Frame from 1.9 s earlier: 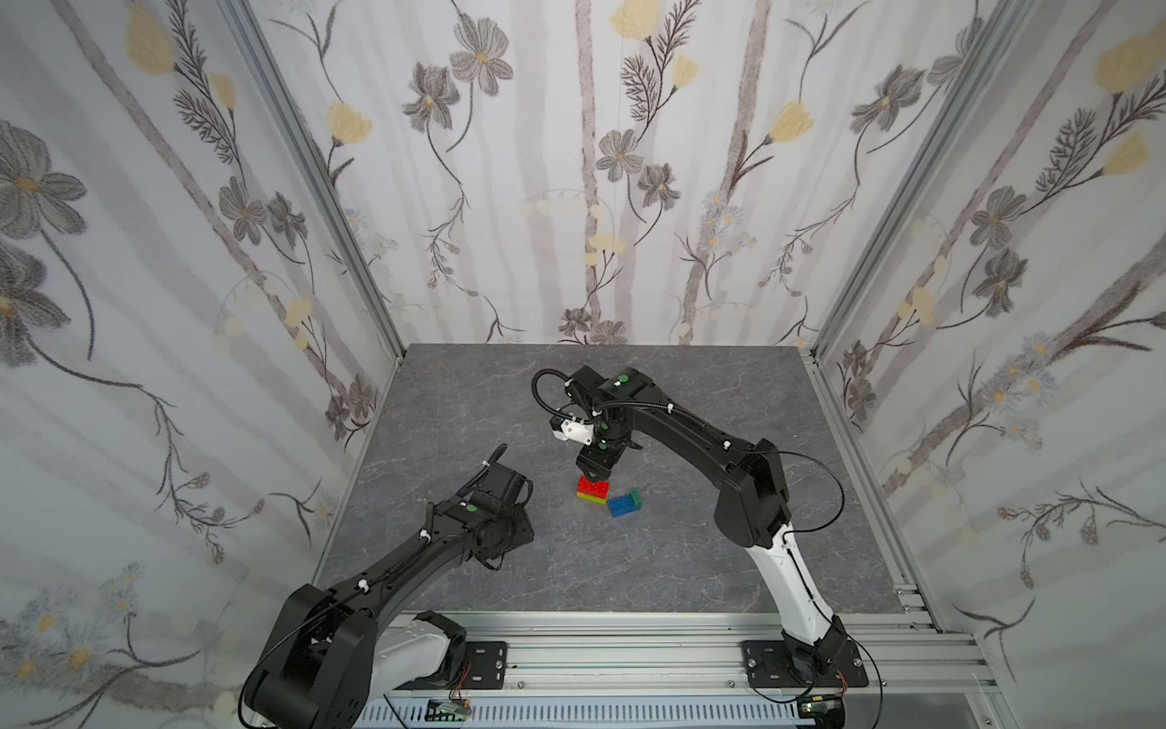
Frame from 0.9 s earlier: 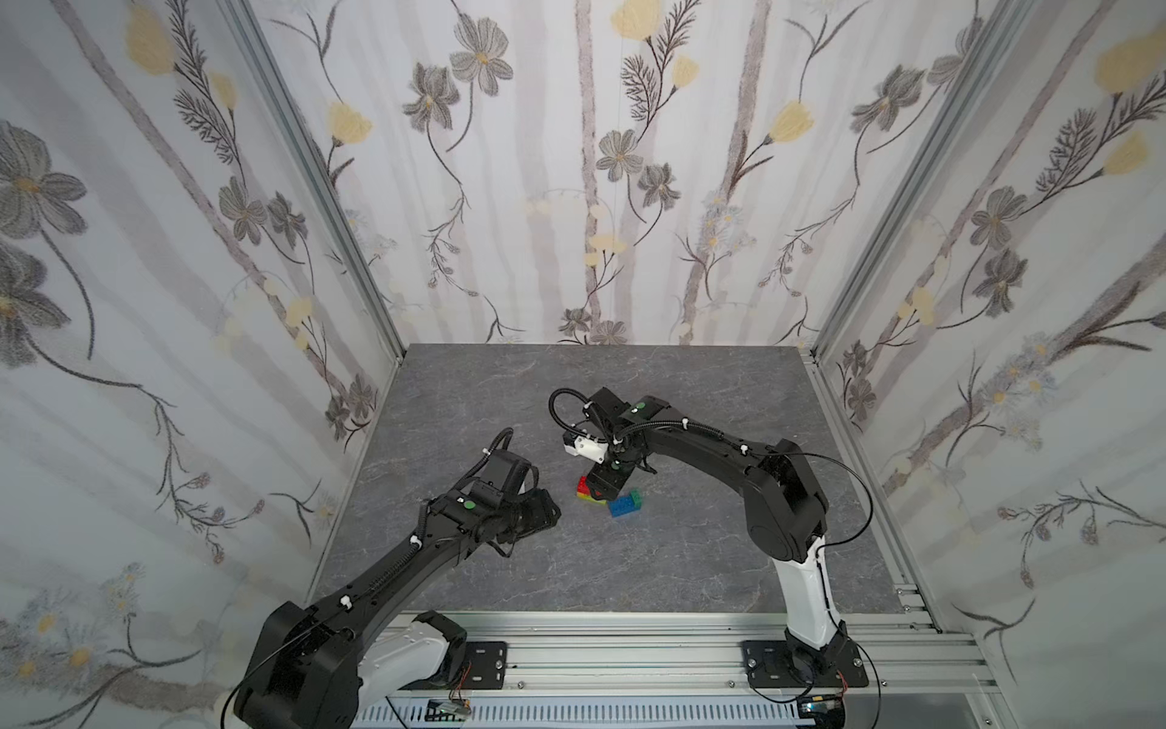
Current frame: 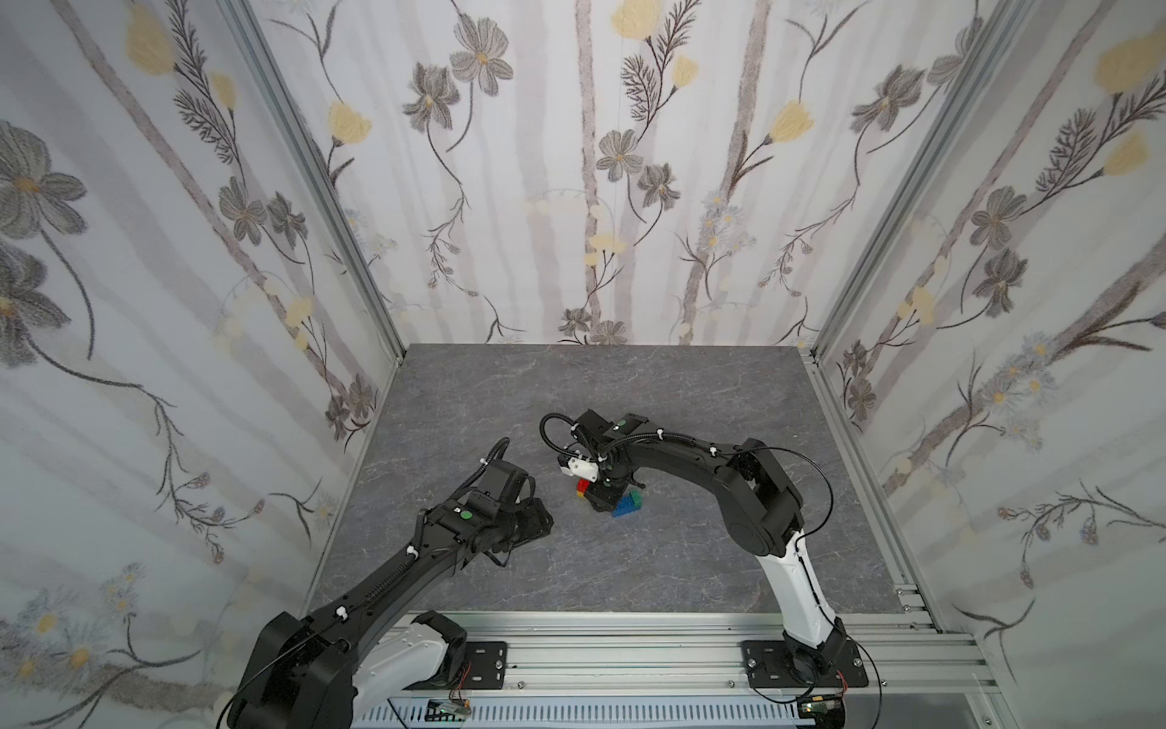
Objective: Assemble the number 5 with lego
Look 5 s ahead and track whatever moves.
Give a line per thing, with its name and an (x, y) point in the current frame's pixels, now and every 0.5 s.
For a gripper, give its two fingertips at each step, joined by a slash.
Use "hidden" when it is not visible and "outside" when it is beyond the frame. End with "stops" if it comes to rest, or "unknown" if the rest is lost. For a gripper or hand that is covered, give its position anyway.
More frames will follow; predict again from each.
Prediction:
red lego brick: (590, 488) (590, 488) (587, 490) (610, 470) (646, 463) (664, 462) (657, 463) (643, 467) (632, 465) stops
yellow and lime lego bricks: (590, 496) (590, 496) (587, 498) (608, 476) (643, 468) (662, 467) (654, 469) (639, 474) (630, 474) stops
robot's left gripper: (530, 531)/(552, 522) (529, 534)/(550, 524) (527, 536)/(548, 527) (536, 537)/(558, 529) (580, 521)/(603, 516) (612, 518)/(625, 517) (600, 502)/(613, 501) (597, 495)/(612, 494) (572, 510)/(589, 509) (566, 517)/(583, 515) (565, 518)/(582, 516)
robot's right gripper: (598, 509)/(607, 493) (600, 506)/(606, 495) (595, 507)/(602, 496) (607, 483)/(615, 472) (655, 482)/(665, 472) (670, 482)/(680, 473) (664, 486)/(674, 477) (648, 489)/(657, 479) (633, 487)/(643, 478) stops

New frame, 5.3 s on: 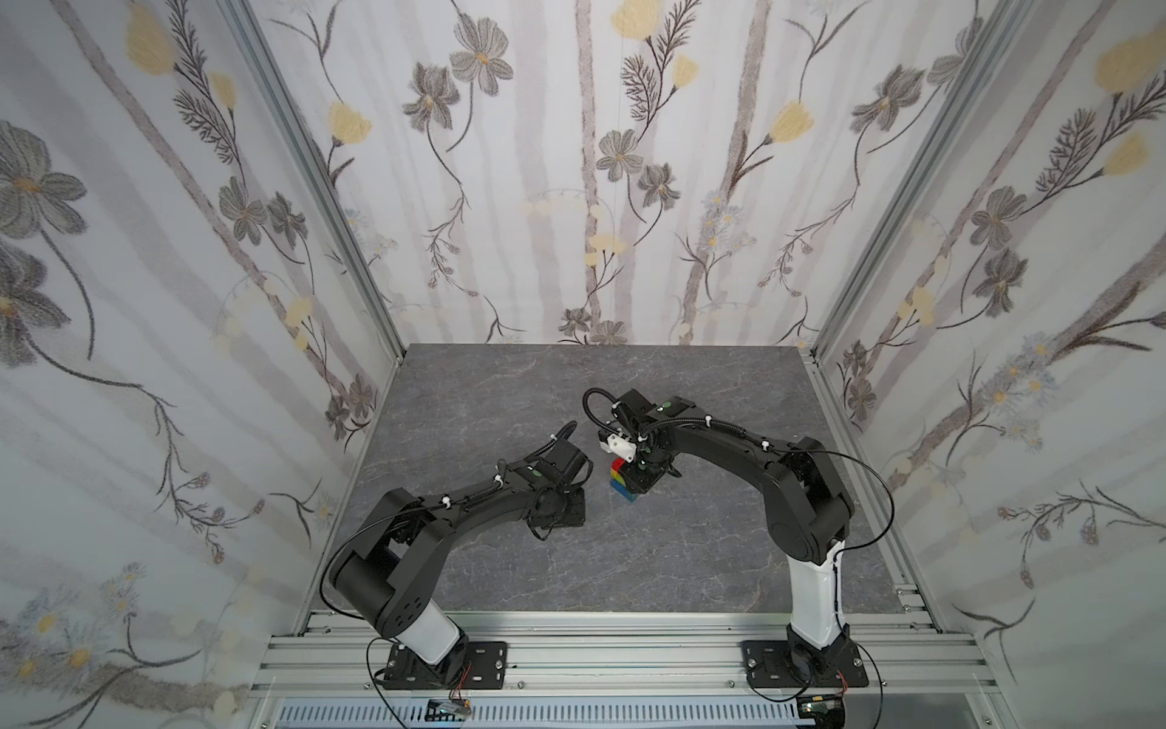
red lego brick: (625, 468) (625, 470) (625, 471) (623, 472) (625, 476) (635, 487) (647, 508) (656, 538) stops
robot's right gripper: (632, 490)/(641, 481) (633, 493)/(642, 484) (630, 492)/(639, 483) (630, 494)/(638, 485) (631, 494)/(640, 485) (631, 493)/(640, 484) (629, 492)/(641, 480) (636, 487)/(649, 474) (656, 518)/(671, 503) (658, 554)/(672, 538) (656, 552)/(660, 548)

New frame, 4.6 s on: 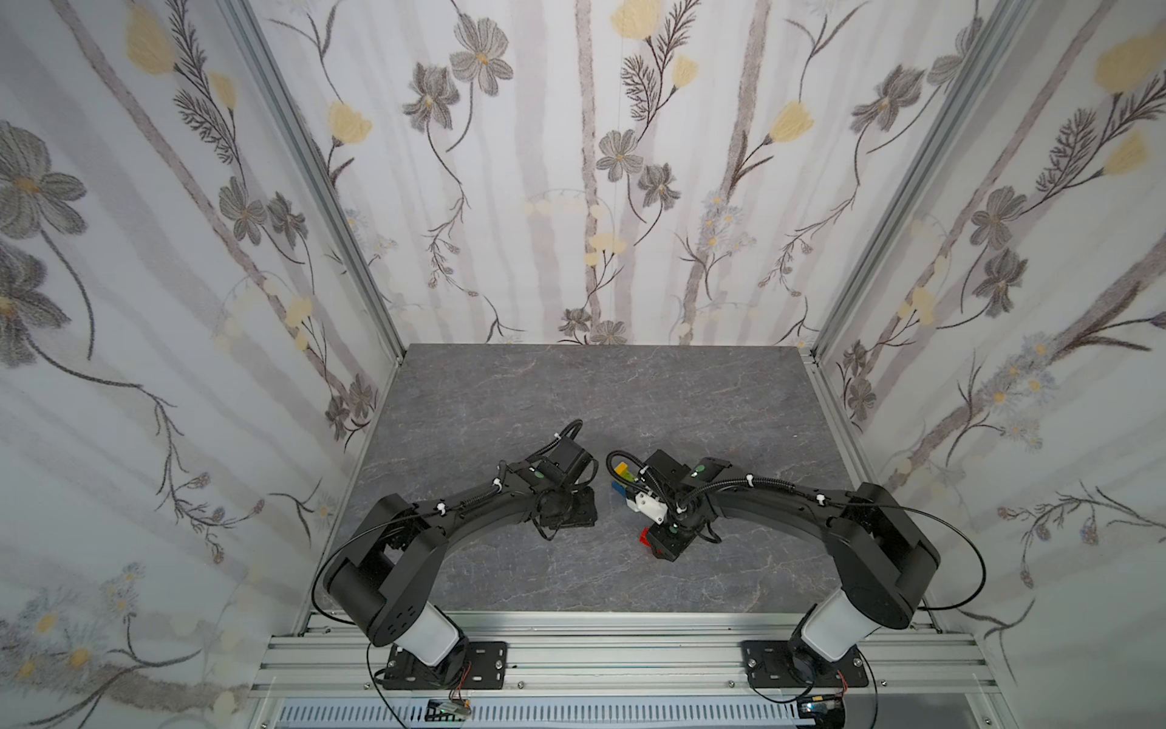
red lego brick: (656, 541) (650, 541) (641, 510) (641, 500) (643, 496) (640, 490) (637, 478) (640, 470) (641, 470) (639, 466) (636, 452)
robot's left gripper: (576, 520)/(597, 518) (577, 518)/(600, 513) (592, 493)/(619, 483) (620, 478)/(639, 473) (634, 476)/(639, 475) (628, 470)/(634, 469) (626, 457)/(630, 456) (630, 445)/(632, 445) (633, 446)/(635, 445) (632, 442)/(636, 442) (589, 451)/(605, 443)
robot's right gripper: (657, 555)/(670, 541) (654, 548)/(659, 543) (645, 520)/(651, 514) (639, 507)/(646, 502) (639, 502)/(647, 497) (640, 488)/(658, 480) (639, 461)/(647, 460) (640, 455)/(640, 454) (635, 458)/(634, 458) (633, 459)/(633, 458) (634, 444)/(640, 442)

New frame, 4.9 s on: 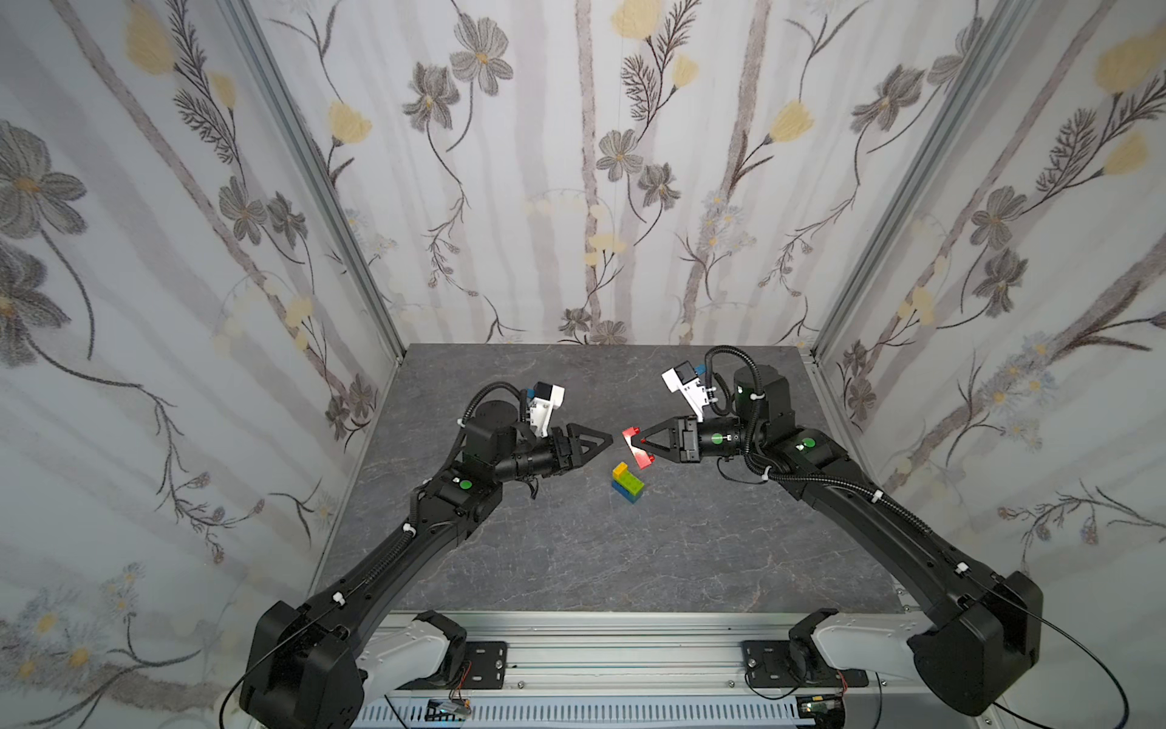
red lego brick: (636, 448) (636, 466) stops
robot's left gripper: (597, 445)/(611, 438) (573, 479)/(595, 466) (588, 477)/(603, 459) (606, 467)/(606, 467) (609, 485)/(612, 482) (613, 485)/(616, 480) (615, 486)/(619, 481) (617, 483)/(621, 478) (618, 480)/(622, 475) (608, 478)/(617, 461) (616, 469)/(622, 450)
robot's right gripper: (633, 442)/(637, 441) (628, 463)/(638, 457) (631, 470)/(641, 462) stops

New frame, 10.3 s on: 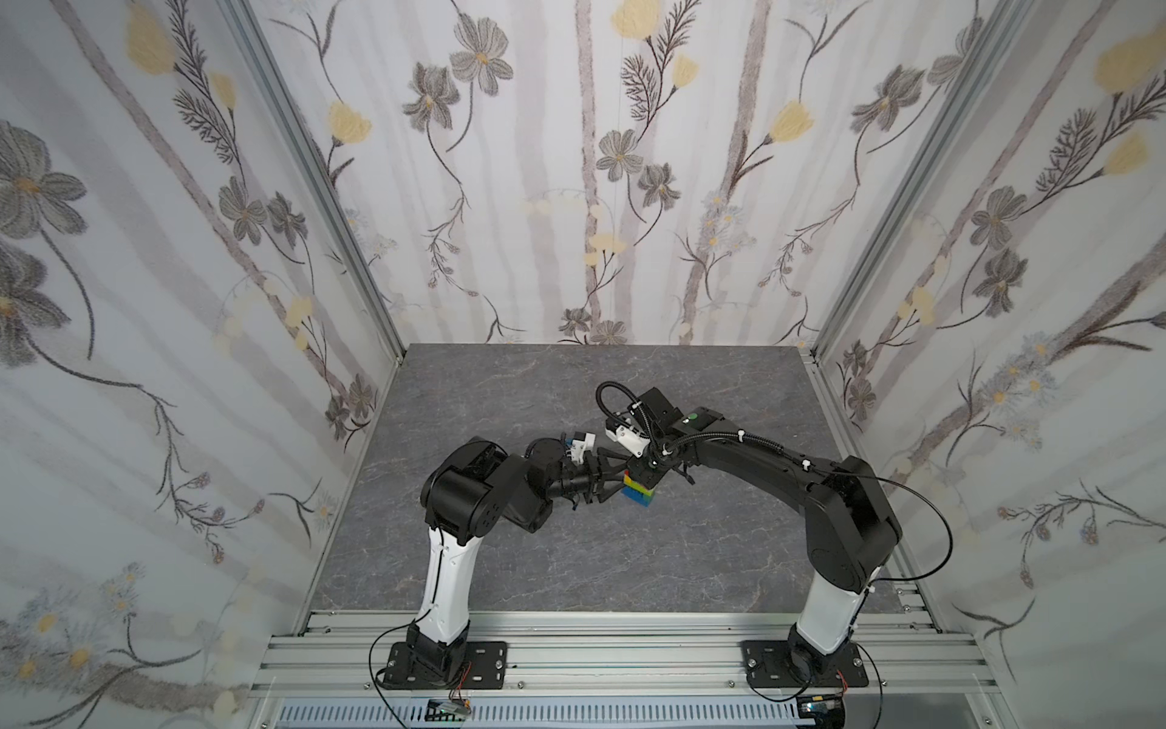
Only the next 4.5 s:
robot's left gripper: (627, 477)/(633, 460) (628, 477)/(633, 460) (629, 478)/(634, 462) (631, 478)/(635, 465) (631, 479)/(636, 465) (631, 480)/(637, 465) (627, 482)/(636, 463) (614, 484)/(624, 464) (604, 480)/(613, 461) (586, 470)/(596, 451)

